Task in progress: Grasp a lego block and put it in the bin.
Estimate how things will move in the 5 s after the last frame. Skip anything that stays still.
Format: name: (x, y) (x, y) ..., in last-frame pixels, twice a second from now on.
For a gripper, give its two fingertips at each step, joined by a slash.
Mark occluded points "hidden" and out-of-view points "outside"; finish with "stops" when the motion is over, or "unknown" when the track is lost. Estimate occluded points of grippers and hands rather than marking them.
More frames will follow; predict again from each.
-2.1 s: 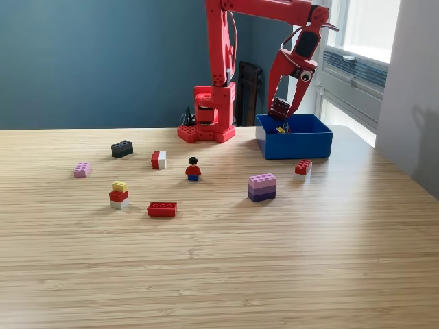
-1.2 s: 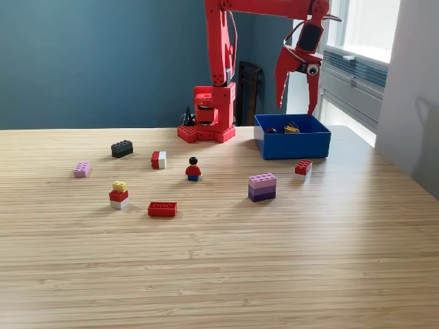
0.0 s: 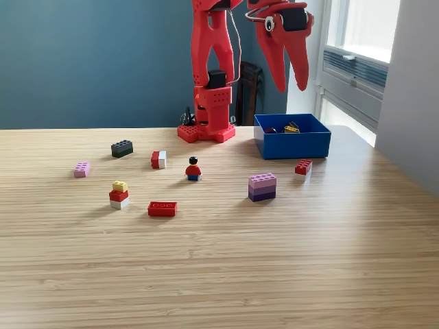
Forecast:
lego minifigure: (193, 169) (193, 169) (193, 169) (193, 169) (193, 169) (193, 169) (193, 169) (193, 169) (194, 169) (195, 154) (228, 122)
gripper: (285, 95)/(298, 94) (281, 103)/(293, 103) (279, 112)/(290, 115) (238, 134)/(239, 141) (205, 156)/(201, 167) (195, 166)/(191, 177) (193, 173)/(189, 182) (196, 176)/(193, 185) (197, 178)/(195, 182) (197, 173)/(196, 175) (224, 120)/(224, 121)

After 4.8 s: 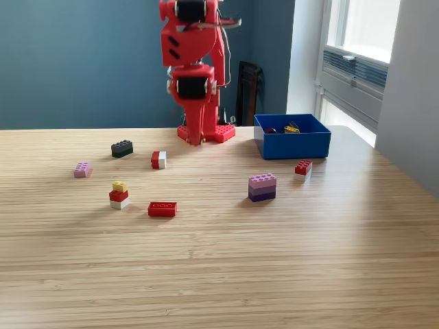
lego minifigure: (195, 134) (277, 105) (306, 103) (308, 112) (308, 122) (307, 132) stops
gripper: (197, 147)/(196, 149) (280, 112)/(283, 113) (306, 109)/(310, 110) (305, 119)/(315, 120) (306, 121)/(328, 124) (270, 134)/(283, 139) (263, 135)/(276, 140) (261, 137)/(272, 141) (190, 153)/(181, 159) (146, 152)/(130, 158) (141, 150)/(110, 157)

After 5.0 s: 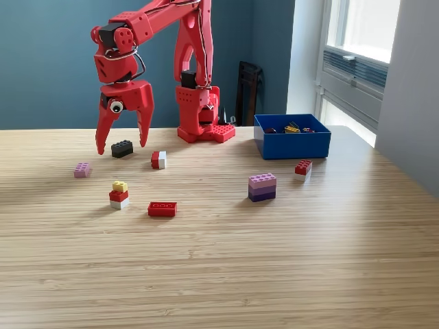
dark grey lego block: (122, 149) (123, 149) (126, 147) (126, 147) (132, 146) (138, 144) (147, 133) (205, 115) (283, 108) (293, 105) (295, 119)
gripper: (141, 150)/(110, 157) (147, 150)/(122, 157) (145, 148)/(121, 153) (142, 149)/(120, 155) (141, 150)/(135, 152) (143, 150)/(137, 152) (144, 136)/(138, 138) (213, 121)/(211, 124) (284, 112)/(287, 114) (292, 107)/(297, 108) (294, 123)/(299, 124)

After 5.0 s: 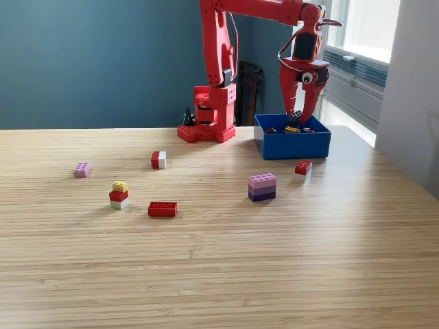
gripper: (294, 123)/(299, 124) (294, 127)/(309, 131) (296, 117)/(312, 122) (275, 113)/(284, 118) (269, 116)/(277, 121) (259, 123)/(263, 129) (201, 150)/(193, 155) (176, 164)/(164, 170) (167, 184)/(151, 195) (167, 197)/(153, 213) (166, 207)/(152, 222)

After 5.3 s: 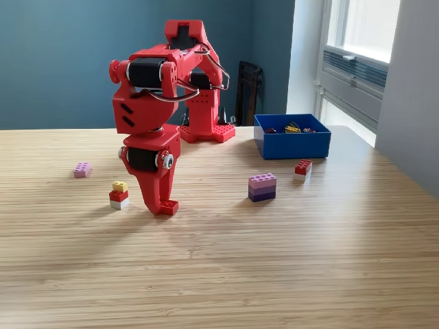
red lego brick: (164, 207) (173, 199) (204, 171) (254, 132) (284, 121) (314, 110) (308, 135) stops
gripper: (165, 209)/(161, 213) (170, 209)/(167, 213) (196, 176)/(193, 180) (259, 134)/(260, 136) (301, 123)/(305, 125) (310, 114)/(315, 115) (305, 118)/(325, 126) (309, 119)/(322, 125) (270, 130)/(277, 139) (268, 130)/(273, 140) (251, 135)/(253, 146)

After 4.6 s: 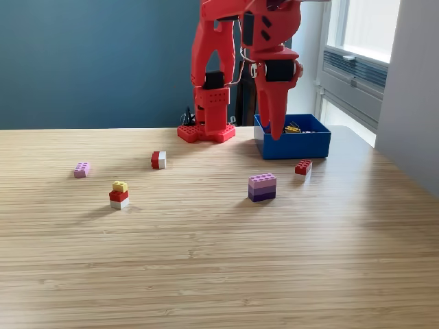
gripper: (267, 130)/(273, 140) (238, 137)/(236, 151) (168, 139)/(144, 154) (171, 143)/(143, 163) (163, 141)/(137, 161) (166, 144)/(141, 163) (184, 148)/(158, 167) (174, 144)/(147, 161) (163, 156)/(135, 169) (168, 163)/(143, 174) (177, 164)/(164, 171)

